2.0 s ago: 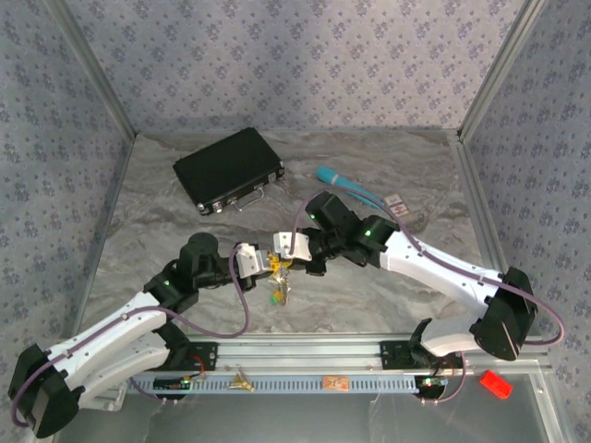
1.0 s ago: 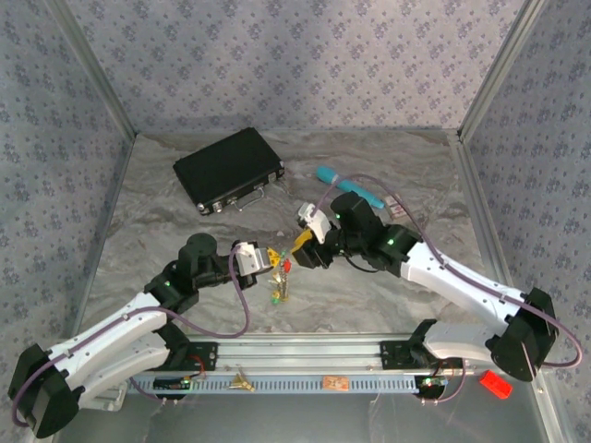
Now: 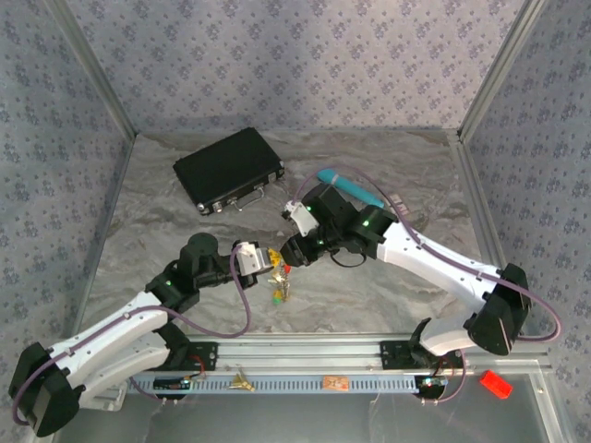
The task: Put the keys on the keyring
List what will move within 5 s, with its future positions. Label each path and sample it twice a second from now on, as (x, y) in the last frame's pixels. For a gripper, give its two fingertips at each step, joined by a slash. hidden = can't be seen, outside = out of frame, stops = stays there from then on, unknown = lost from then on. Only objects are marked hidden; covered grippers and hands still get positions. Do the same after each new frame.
robot's right gripper: (283, 257)/(289, 253) (287, 256)/(287, 256) (289, 254)/(294, 252) (299, 262)/(303, 251) (285, 261)/(287, 250) (284, 259)/(285, 254) (283, 260)/(284, 260) (285, 260)/(285, 260) (283, 262)/(283, 261) (289, 262)/(289, 251) (286, 261)/(286, 255)

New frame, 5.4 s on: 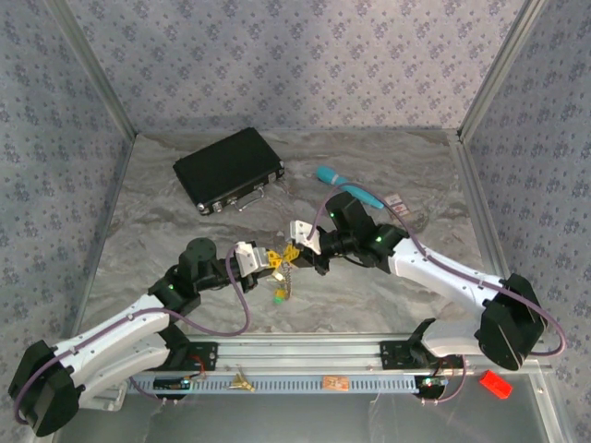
robot's right gripper: (285, 259)/(285, 258) (284, 262)/(284, 261) (285, 263)/(284, 256) (290, 262)/(291, 251) (290, 259)/(293, 248) (286, 255)/(293, 251) (286, 259)/(290, 257) (287, 259)/(287, 259) (289, 258)/(289, 258) (292, 253)/(298, 247) (288, 262)/(290, 254)

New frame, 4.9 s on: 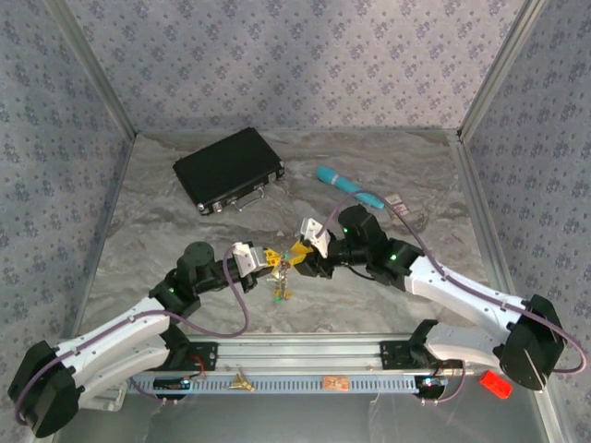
robot's right gripper: (290, 262)/(292, 253) (286, 259)/(288, 253) (284, 258)/(284, 257) (286, 255)/(286, 255) (286, 259)/(286, 259) (289, 258)/(289, 250) (286, 258)/(286, 251) (286, 260)/(288, 254) (286, 260)/(286, 260) (285, 263)/(285, 263) (285, 264)/(286, 255)

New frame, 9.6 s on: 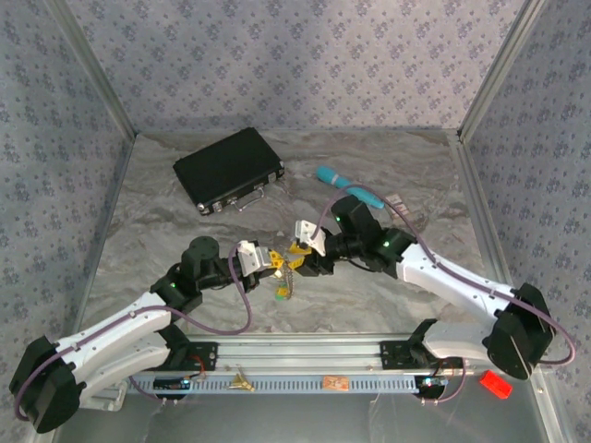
robot's right gripper: (289, 266)/(290, 253) (291, 269)/(292, 261) (293, 259)/(293, 259) (292, 261)/(292, 260) (295, 255)/(295, 255) (291, 265)/(292, 258) (287, 265)/(289, 254) (282, 266)/(285, 252) (283, 266)/(284, 254) (288, 256)/(288, 253) (292, 258)/(293, 256)

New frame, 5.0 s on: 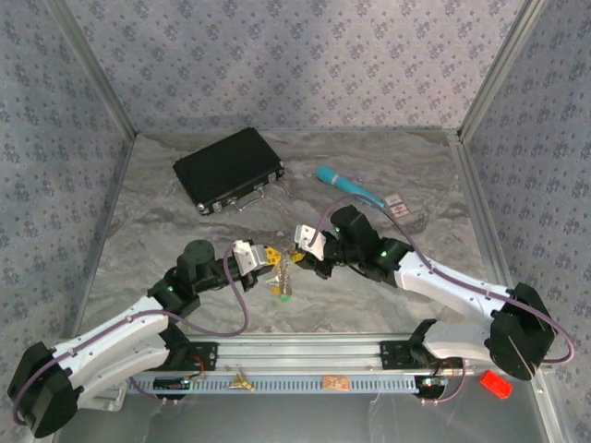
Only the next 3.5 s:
metal keyring with tagged keys: (284, 276) (260, 262) (237, 248) (253, 250) (274, 265) stops
robot's left gripper: (280, 255)/(280, 255) (268, 237)/(281, 265) (177, 218)/(217, 236) (187, 212)/(227, 224) (172, 213)/(210, 213) (162, 214)/(198, 210) (163, 218)/(196, 214) (164, 213)/(196, 209)
robot's right gripper: (292, 258)/(292, 256) (285, 244)/(285, 243) (241, 220)/(241, 219) (290, 262)/(290, 261) (331, 273)/(332, 262) (390, 219)/(403, 215) (397, 217)/(409, 216) (396, 214)/(409, 214)

